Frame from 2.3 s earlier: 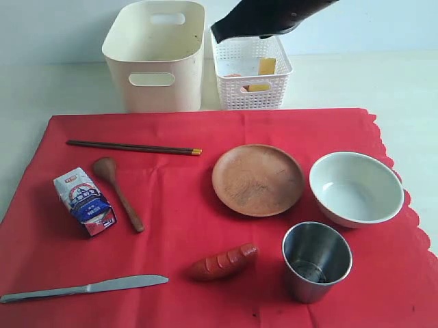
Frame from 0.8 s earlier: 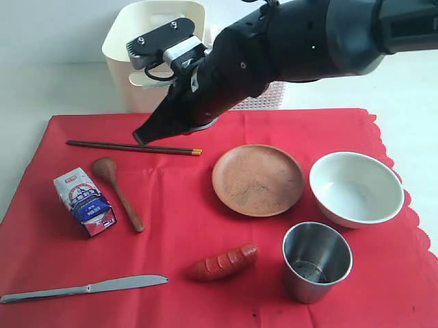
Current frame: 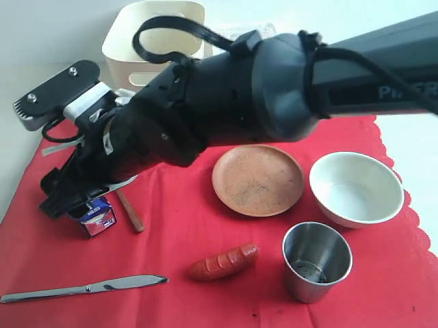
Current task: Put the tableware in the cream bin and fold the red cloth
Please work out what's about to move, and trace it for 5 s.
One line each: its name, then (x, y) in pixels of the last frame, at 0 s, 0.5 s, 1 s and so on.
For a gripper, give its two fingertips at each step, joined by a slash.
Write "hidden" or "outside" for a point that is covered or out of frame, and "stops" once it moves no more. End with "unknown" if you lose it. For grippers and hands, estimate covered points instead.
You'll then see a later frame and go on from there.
small blue and white milk carton: (85, 202) (85, 202) (79, 206) (148, 148) (217, 90) (245, 60) (246, 49) (240, 63) (233, 63) stops
robot's right gripper: (60, 198)/(112, 154) (53, 233)/(98, 189) (65, 230)/(90, 202) (44, 198)/(72, 170) (150, 97)/(176, 76) (250, 39)/(277, 30) (232, 37)/(256, 31) (221, 37)/(258, 28) (218, 35)/(261, 27) (233, 3)/outside (270, 11)/(270, 11)

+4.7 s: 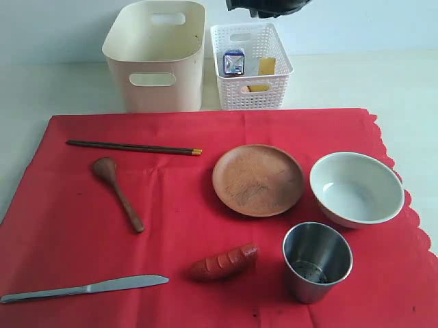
red sausage: (224, 262) (224, 262) (224, 262) (224, 262) (224, 262) (224, 262) hidden hidden hidden (190, 186) (210, 137)
robot's right gripper: (251, 12)/(264, 10) (265, 0)/(266, 0) (192, 3)/(192, 2) (191, 43)/(191, 43) (207, 119)/(207, 119) (186, 204)/(192, 196) (190, 271)/(210, 224) (210, 296)/(222, 249) (213, 284)/(218, 257) (174, 230)/(183, 202) (185, 145)/(199, 125)

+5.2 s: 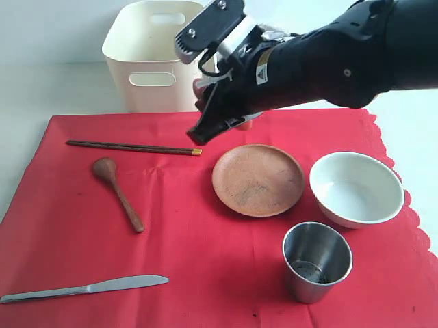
red sausage: (223, 105) (272, 66) (270, 50) (274, 36) (281, 25) (278, 23) (272, 29) (272, 31) (268, 27) (268, 27) (251, 57)
robot's right gripper: (199, 110)/(216, 93) (250, 65)/(269, 54) (255, 48)/(274, 39) (236, 40)/(253, 32) (261, 38)/(279, 32) (266, 16)/(283, 11) (260, 25)/(276, 18) (255, 30)/(270, 21) (251, 26)/(266, 18) (251, 25)/(267, 16) (254, 26)/(278, 11)

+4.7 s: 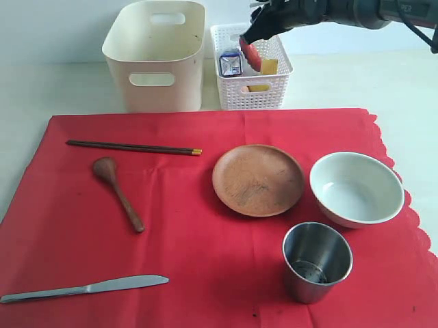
red sausage: (250, 55) (251, 58) (251, 61) stops
stainless steel cup: (317, 262) (317, 262) (317, 262) (317, 262) (317, 262) (317, 262) (317, 262) (317, 262) (314, 262) (302, 253) (263, 194)
robot's right gripper: (253, 25)/(273, 11) (260, 14)/(281, 1) outside (284, 15)/(285, 15) (235, 76)/(236, 76) (264, 125)/(264, 125) (306, 215)/(340, 203) (299, 233)/(342, 212) (317, 259)/(340, 245) (316, 242)/(319, 240) (278, 200)/(280, 200)

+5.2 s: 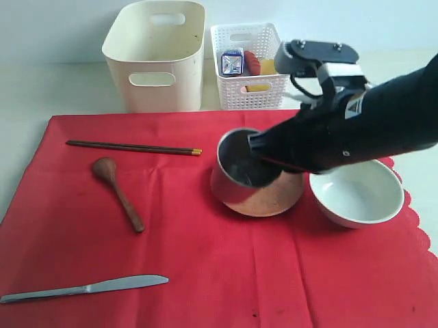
stainless steel cup: (246, 166) (201, 50) (162, 3) (156, 45) (152, 79) (152, 79) (152, 79) hidden (152, 79) stops
brown wooden spoon: (118, 193) (118, 193) (118, 193) (118, 193) (118, 193) (118, 193) (118, 193) (118, 193) (117, 194) (121, 156) (129, 94)
robot's right gripper: (262, 159)/(265, 159) (218, 46)/(221, 46) outside (169, 22)/(176, 20) (153, 22)/(189, 13) outside (91, 90)/(91, 89) (100, 192)/(109, 183) (103, 209)/(123, 185) (116, 192)/(119, 187) (109, 118)/(113, 114)

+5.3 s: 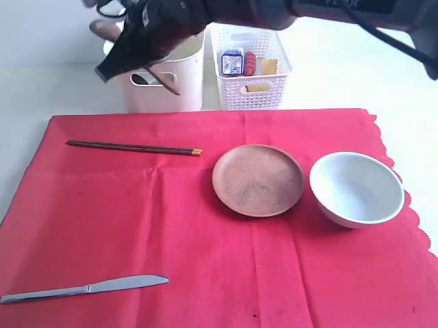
brown wooden spoon: (133, 56) (137, 8) hidden hidden hidden hidden hidden hidden hidden hidden hidden
robot's right gripper: (130, 54)/(135, 51) outside (160, 1)/(166, 0) (148, 5)/outside outside outside outside (267, 15)/(268, 15) (384, 84)/(384, 84) (361, 157)/(387, 144) (346, 192)/(376, 172)

